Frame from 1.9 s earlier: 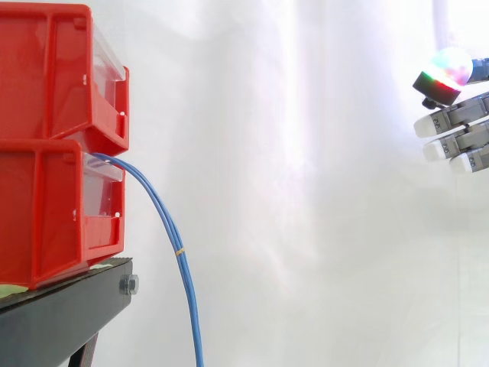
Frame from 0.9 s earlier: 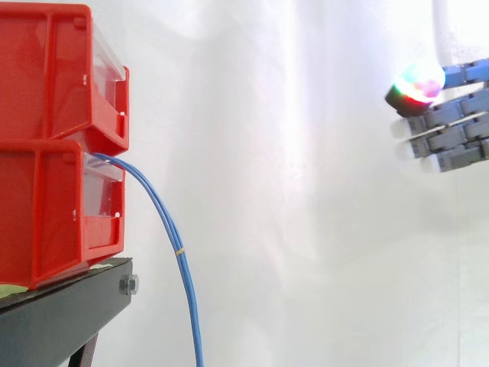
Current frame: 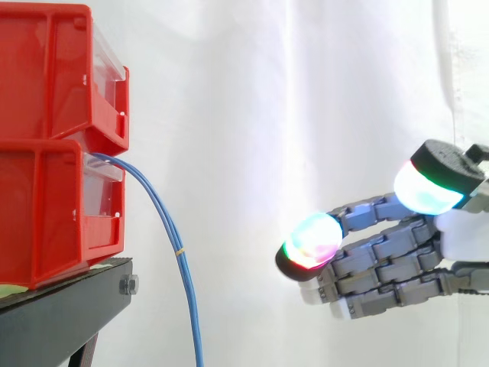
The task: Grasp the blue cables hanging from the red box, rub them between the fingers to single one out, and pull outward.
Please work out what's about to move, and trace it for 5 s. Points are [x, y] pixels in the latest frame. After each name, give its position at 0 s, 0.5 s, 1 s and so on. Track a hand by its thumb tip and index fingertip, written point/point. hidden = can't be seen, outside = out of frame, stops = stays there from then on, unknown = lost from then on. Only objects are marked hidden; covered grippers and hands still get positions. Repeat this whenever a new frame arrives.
blue cable bundle: [174, 237] [174, 237] [174, 237] [179, 237] [178, 237] [177, 237] [175, 237] [180, 236] [187, 234] [192, 233] [200, 230]
five-fingered robot hand: [411, 190]/[306, 246] [322, 256]/[231, 314] [252, 289]/[160, 356] [237, 246]/[153, 328] [228, 251]/[151, 330] [220, 269]/[151, 340] [212, 286]/[151, 349] [210, 270]/[159, 331] [209, 246]/[168, 307] [207, 238]/[174, 291] [208, 235]/[181, 279]

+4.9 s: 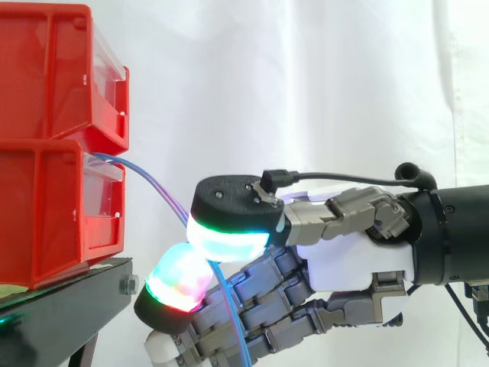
blue cable bundle: [196, 232] [219, 221] [232, 215] [242, 209] [257, 200] [273, 191] [277, 191] [277, 190] [267, 190] [268, 191] [283, 193]
five-fingered robot hand: [204, 239]/[176, 284] [225, 220]/[197, 262] [226, 195]/[206, 246] [224, 173]/[211, 232] [237, 158]/[224, 217] [251, 144]/[237, 201] [251, 150]/[239, 202] [254, 157]/[241, 203] [263, 157]/[240, 197] [259, 147]/[241, 193] [255, 151]/[244, 198]

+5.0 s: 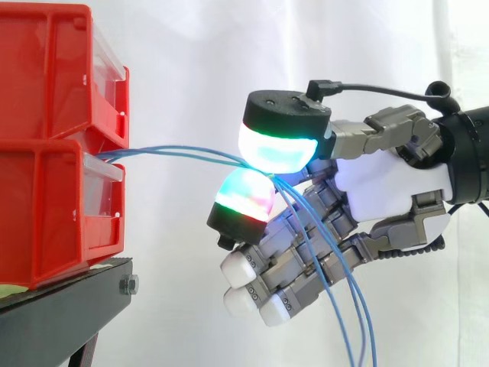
blue cable bundle: [283, 193] [284, 199] [284, 197] [283, 195] [283, 193] [281, 193] [281, 196] [276, 199] [264, 205] [253, 208] [247, 209]
five-fingered robot hand: [255, 151]/[244, 198] [267, 170]/[253, 209] [271, 164]/[253, 206] [275, 158]/[253, 203] [279, 151]/[253, 200] [261, 132]/[252, 200] [261, 150]/[252, 203] [266, 166]/[253, 206] [270, 169]/[254, 205] [261, 162]/[247, 203] [258, 163]/[241, 202]

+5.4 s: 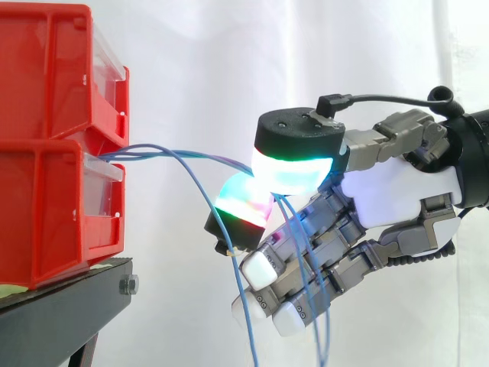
blue cable bundle: [244, 210] [246, 209] [244, 209] [239, 211] [237, 211] stops
five-fingered robot hand: [268, 174]/[243, 203] [260, 160]/[241, 201] [257, 159]/[239, 202] [259, 167]/[237, 204] [260, 163]/[239, 200] [261, 157]/[243, 194] [264, 155]/[245, 190] [268, 163]/[243, 193] [252, 138]/[243, 191] [254, 149]/[242, 191] [250, 150]/[243, 193]

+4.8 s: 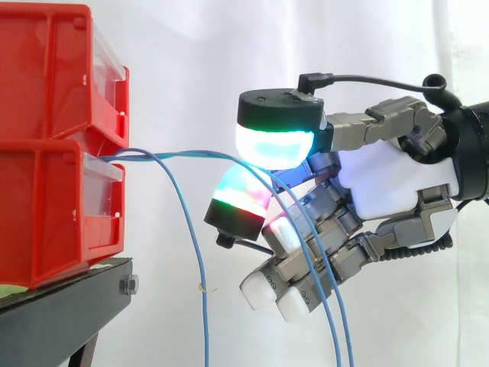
five-fingered robot hand: [252, 149]/[241, 192] [247, 151]/[245, 195] [251, 122]/[248, 196] [261, 135]/[249, 191] [260, 136]/[251, 192] [258, 131]/[254, 194] [256, 130]/[256, 196] [261, 141]/[258, 196] [266, 152]/[260, 196] [263, 153]/[258, 198] [261, 153]/[257, 199]

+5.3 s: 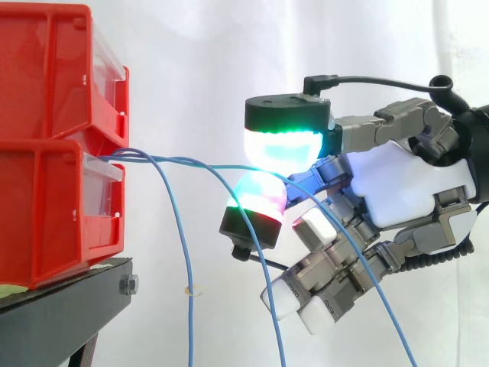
blue cable bundle: [230, 216] [228, 217] [229, 217] [245, 216] [242, 218] [240, 218] [245, 213] [249, 211] [243, 217] [229, 230] [226, 229]
five-fingered robot hand: [261, 153]/[257, 199] [264, 148]/[263, 196] [270, 145]/[267, 195] [271, 153]/[268, 197] [270, 156]/[268, 199] [271, 157]/[269, 200] [283, 147]/[279, 188] [297, 142]/[290, 181] [306, 165]/[294, 202] [305, 213]/[293, 246] [301, 204]/[287, 239]

